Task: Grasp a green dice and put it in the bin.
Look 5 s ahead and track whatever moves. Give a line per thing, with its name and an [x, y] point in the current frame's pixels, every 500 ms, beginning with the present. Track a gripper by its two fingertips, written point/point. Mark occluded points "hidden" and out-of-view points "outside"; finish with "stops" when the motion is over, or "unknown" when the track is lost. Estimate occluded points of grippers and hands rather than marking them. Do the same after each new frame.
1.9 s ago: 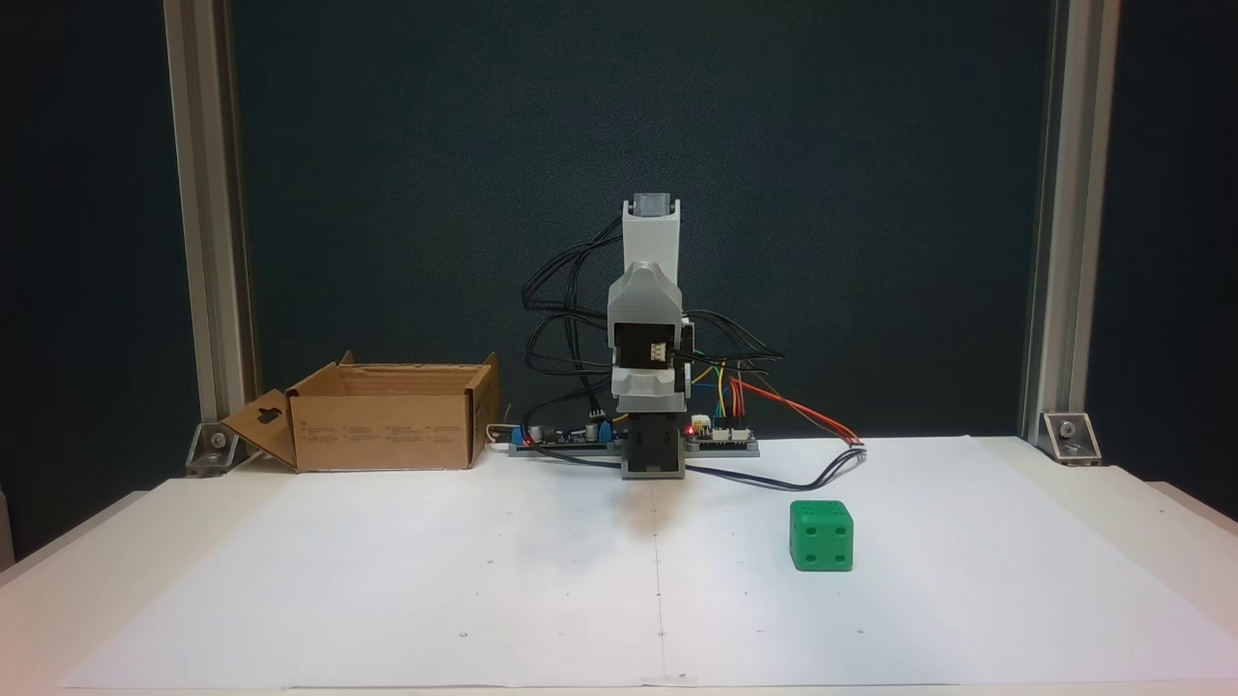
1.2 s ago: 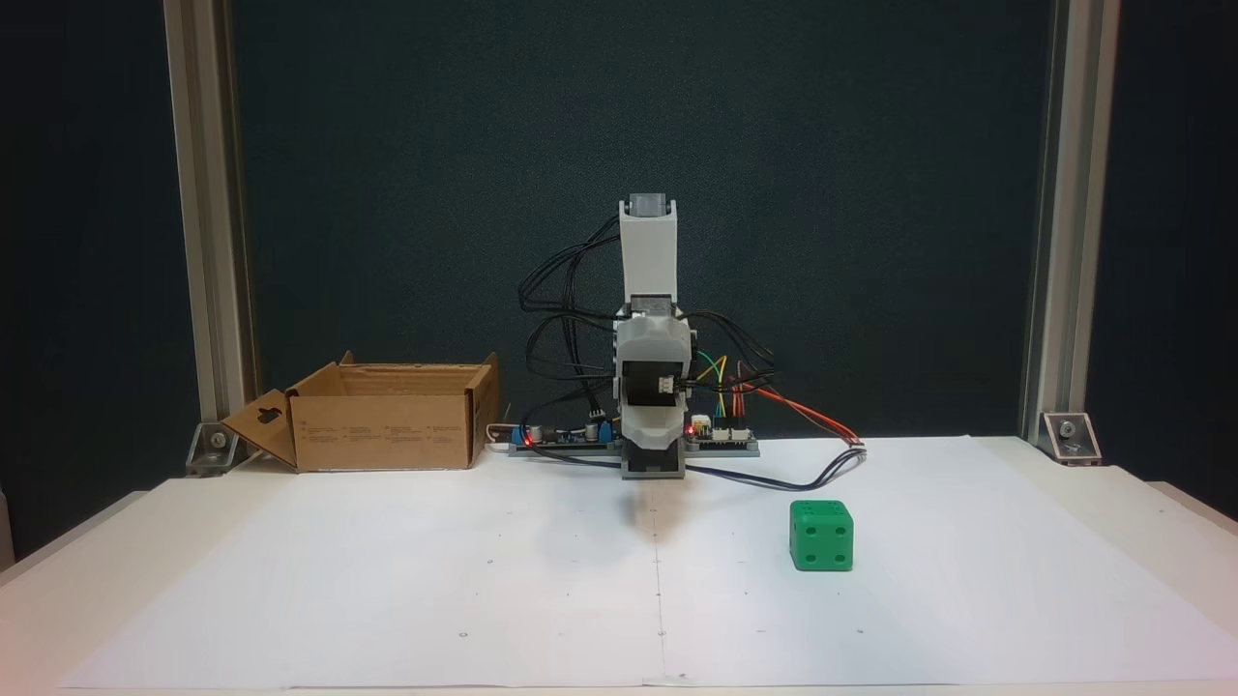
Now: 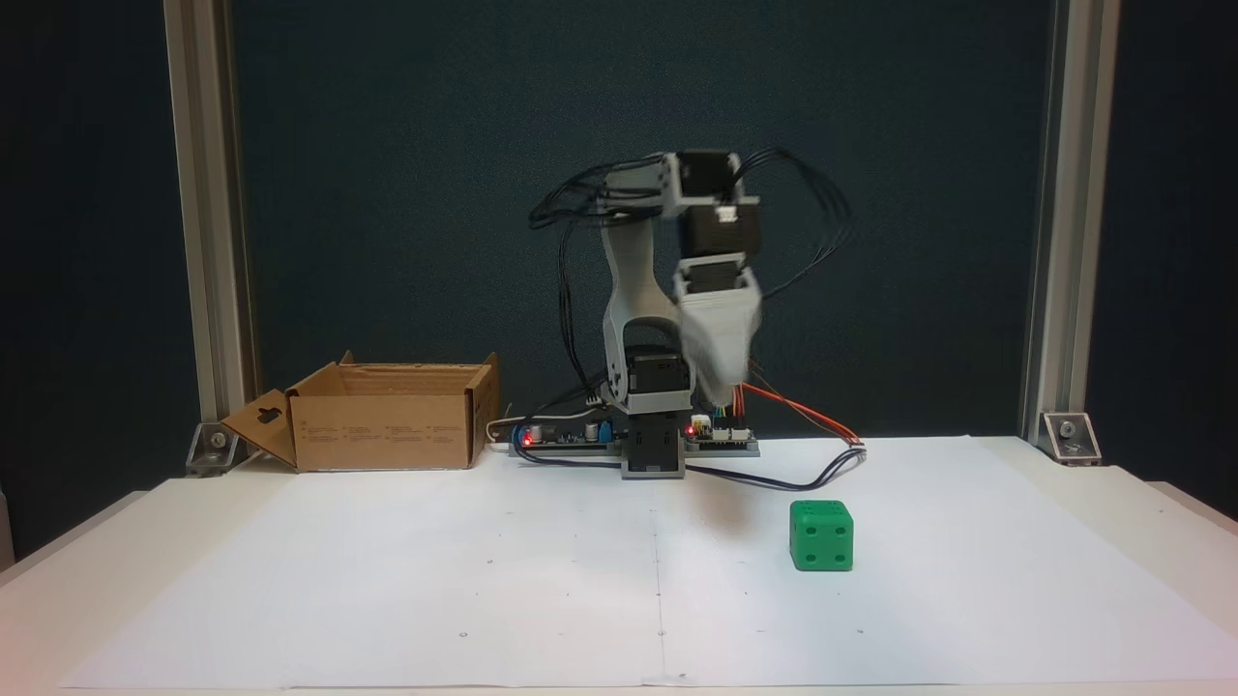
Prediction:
gripper: [749, 398]/[737, 405] [807, 387]/[795, 389] [812, 392]/[805, 392] [813, 429]/[802, 420] [836, 440]/[818, 430] [854, 461]/[837, 449] [816, 471]/[807, 450] [804, 462]/[803, 439] [807, 473]/[811, 448] [811, 478]/[814, 453] [821, 482]/[822, 459]

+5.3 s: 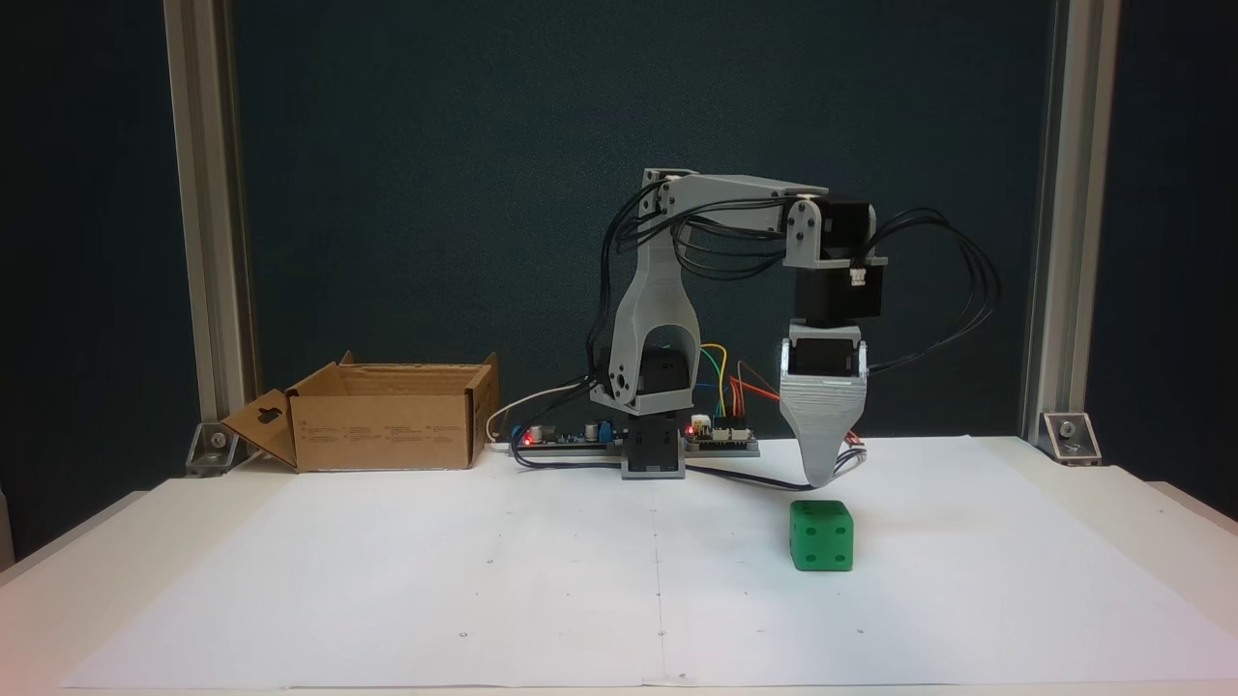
gripper: [831, 500]/[829, 474] [837, 498]/[833, 473] [866, 510]/[855, 486] [864, 517]/[850, 490] [852, 537]/[840, 506] [844, 561]/[834, 526] [837, 572]/[827, 534] [819, 564]/[813, 531] [827, 572]/[820, 539] [828, 575]/[822, 550] [828, 579]/[824, 559]

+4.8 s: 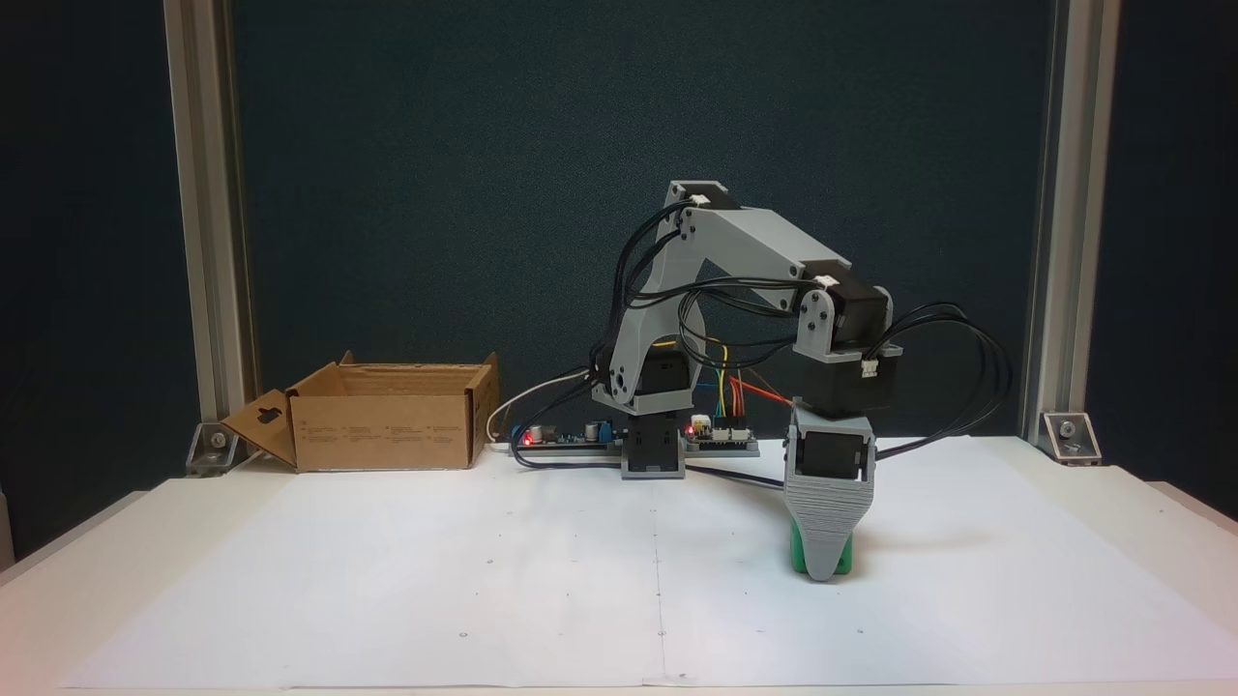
green dice: [820, 539] [805, 493] [727, 402] [590, 348] [453, 294] [415, 356] [388, 388] [391, 385] hidden hidden hidden
gripper: [827, 582]/[823, 558] [827, 577]/[823, 557] [740, 402]/[751, 406] [488, 333]/[516, 343] [422, 305]/[453, 313] [398, 361]/[428, 362] [368, 397]/[396, 400] [371, 390]/[398, 394] [385, 345]/[423, 352] [412, 282]/[456, 294] [397, 270]/[450, 285]

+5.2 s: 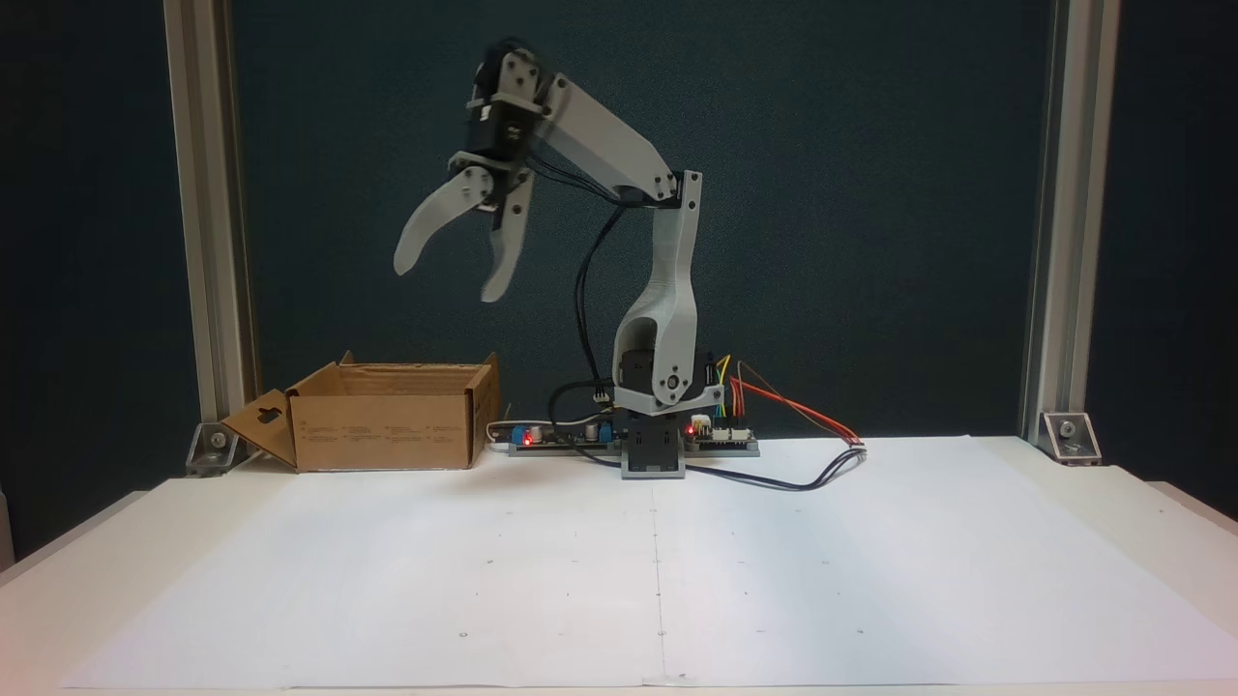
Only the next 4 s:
gripper: [404, 285]/[471, 298] [565, 343]/[610, 351] [619, 313]/[647, 365] [599, 346]/[629, 412] [603, 335]/[630, 414] [611, 282]/[633, 364] [614, 230]/[634, 307] [614, 230]/[634, 307] [651, 228]/[647, 308]

